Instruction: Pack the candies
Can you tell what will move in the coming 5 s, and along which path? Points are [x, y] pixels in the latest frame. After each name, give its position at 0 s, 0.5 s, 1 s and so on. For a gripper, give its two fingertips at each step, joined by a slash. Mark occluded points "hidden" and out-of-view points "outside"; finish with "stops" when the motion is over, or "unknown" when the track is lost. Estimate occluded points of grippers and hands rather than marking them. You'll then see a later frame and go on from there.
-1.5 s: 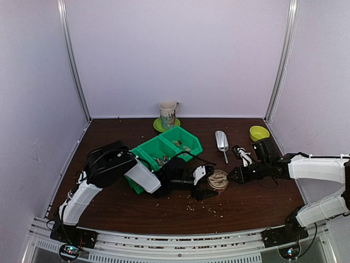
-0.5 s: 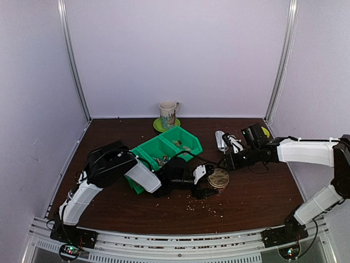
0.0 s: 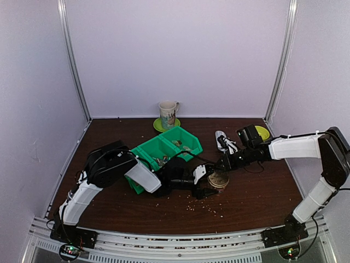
clear candy jar: [218, 181] [218, 182] [218, 183] [214, 180] [207, 181] [206, 181] [206, 181] [206, 181] [206, 180] [207, 178] [206, 174]
gold jar lid: [219, 178] [218, 179] [218, 179] [214, 176] [207, 176] [206, 177] [206, 178] [206, 178] [207, 177] [207, 174] [206, 170]
robot's left gripper: [214, 176]/[217, 192] [214, 177]/[217, 193] [214, 177]/[217, 193] [210, 174]/[214, 190] [206, 176]/[205, 191] [205, 177]/[204, 192] [205, 177]/[204, 192] [205, 177]/[204, 192] [205, 176]/[204, 191] [205, 174]/[205, 189] [203, 169]/[206, 183]
robot's right gripper: [214, 167]/[217, 167] [220, 172]/[222, 171] [226, 178]/[228, 177] [225, 172]/[236, 167] [218, 176]/[227, 159] [204, 182]/[209, 162] [203, 185]/[208, 166] [204, 186]/[211, 168] [203, 185]/[210, 170] [203, 182]/[212, 168] [199, 174]/[213, 164]

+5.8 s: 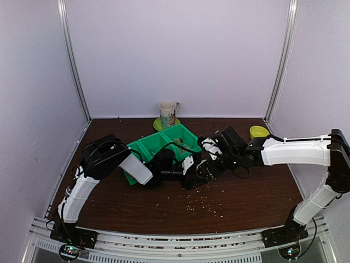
clear candy jar: [206, 173] [206, 179] [205, 185] [205, 186] [205, 186] [205, 186] [205, 185] [206, 182] [207, 177] [206, 176] [205, 179]
gold jar lid: [206, 169] [206, 175] [205, 181] [204, 182] [204, 182] [204, 182] [204, 181] [206, 178] [207, 173] [207, 172] [206, 175]
robot's left gripper: [202, 168]/[206, 182] [204, 175]/[203, 190] [204, 181]/[201, 196] [204, 181]/[201, 196] [204, 181]/[201, 196] [204, 181]/[201, 196] [204, 181]/[201, 196] [204, 177]/[203, 192] [204, 172]/[206, 187] [204, 171]/[206, 185] [205, 175]/[204, 190]
robot's right gripper: [199, 172]/[215, 159] [210, 184]/[218, 164] [207, 191]/[210, 170] [203, 191]/[206, 171] [202, 192]/[205, 173] [202, 191]/[205, 173] [202, 190]/[206, 173] [202, 186]/[209, 171] [200, 179]/[213, 167] [197, 175]/[214, 164] [209, 182]/[216, 162]

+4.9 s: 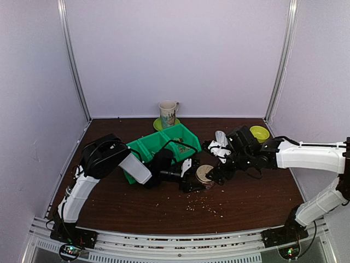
clear candy jar: [206, 177] [205, 185] [205, 186] [205, 186] [205, 186] [206, 181] [206, 178] [206, 177] [206, 183] [205, 185] [205, 186]
gold jar lid: [206, 173] [205, 181] [204, 182] [204, 182] [204, 182] [207, 177] [207, 174] [207, 172] [206, 178] [205, 182] [204, 183]
robot's left gripper: [204, 173]/[205, 188] [205, 181]/[201, 196] [205, 182]/[201, 197] [205, 182]/[201, 197] [205, 182]/[201, 197] [205, 177]/[204, 192] [204, 171]/[206, 186] [204, 171]/[206, 186] [204, 178]/[203, 193] [205, 182]/[201, 197] [205, 183]/[200, 198]
robot's right gripper: [206, 177]/[218, 159] [209, 193]/[211, 172] [202, 191]/[204, 171] [201, 192]/[203, 173] [201, 191]/[203, 174] [200, 185]/[207, 170] [197, 175]/[211, 164] [202, 175]/[216, 160] [210, 189]/[214, 168] [207, 191]/[208, 170] [203, 192]/[203, 173]

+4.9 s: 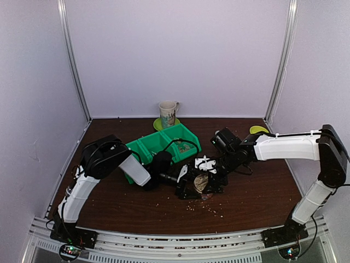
clear candy jar: [205, 186] [205, 186] [206, 181] [206, 175] [205, 179] [203, 187] [203, 188] [203, 188] [204, 184] [204, 177] [204, 177]
gold jar lid: [204, 183] [204, 183] [206, 177] [207, 172] [205, 175] [204, 183] [203, 184] [203, 184] [204, 180] [205, 173] [205, 173]
robot's left gripper: [205, 183]/[200, 198] [205, 183]/[201, 198] [204, 176]/[204, 191] [203, 170]/[205, 185] [204, 174]/[203, 189] [204, 183]/[200, 198] [204, 184]/[199, 199] [204, 184]/[199, 199] [204, 181]/[201, 196] [203, 173]/[203, 188] [203, 172]/[204, 187]
robot's right gripper: [203, 192]/[203, 172] [203, 192]/[203, 174] [201, 185]/[207, 169] [196, 177]/[210, 163] [202, 181]/[211, 163] [208, 193]/[209, 171] [205, 195]/[204, 174] [202, 194]/[202, 174] [202, 192]/[203, 174] [197, 180]/[208, 166] [198, 178]/[211, 162]

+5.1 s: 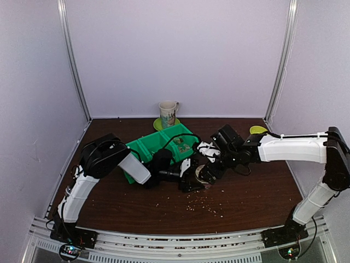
clear candy jar: [205, 177] [203, 187] [203, 188] [204, 188] [204, 187] [205, 182] [206, 177] [205, 179] [204, 184] stops
gold jar lid: [205, 173] [203, 183] [203, 184] [203, 184] [203, 183] [204, 178] [206, 173] [205, 175] [204, 180] stops
robot's left gripper: [203, 173]/[204, 188] [204, 183]/[200, 197] [204, 184]/[200, 198] [204, 184]/[199, 199] [204, 183]/[200, 198] [204, 178]/[202, 193] [203, 172]/[204, 187] [203, 174]/[204, 189] [204, 180]/[201, 195] stops
robot's right gripper: [200, 177]/[212, 161] [208, 193]/[209, 172] [203, 194]/[202, 173] [203, 196]/[202, 175] [201, 194]/[201, 176] [199, 188]/[205, 172] [193, 179]/[207, 166] [201, 180]/[210, 162] [205, 192]/[206, 171] [203, 192]/[204, 172] [202, 190]/[203, 172]

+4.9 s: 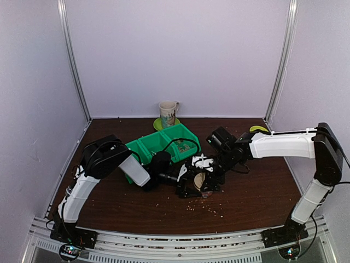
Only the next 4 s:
clear candy jar: [204, 185] [204, 185] [204, 181] [200, 177] [196, 173] [195, 169] stops
gold jar lid: [204, 181] [204, 181] [204, 178] [200, 173] [196, 168] [195, 164] stops
robot's left gripper: [204, 181]/[201, 196] [204, 180]/[201, 195] [203, 177]/[202, 192] [201, 173]/[202, 191] [191, 168]/[196, 186] [184, 156]/[194, 173] [167, 142]/[182, 157] [119, 122]/[140, 128] [81, 139]/[103, 140]
robot's right gripper: [202, 190]/[203, 172] [201, 188]/[204, 172] [202, 186]/[207, 170] [200, 180]/[207, 166] [201, 176]/[210, 164] [208, 169]/[221, 155] [227, 154]/[246, 144] [259, 138]/[280, 137] [274, 137]/[295, 137]

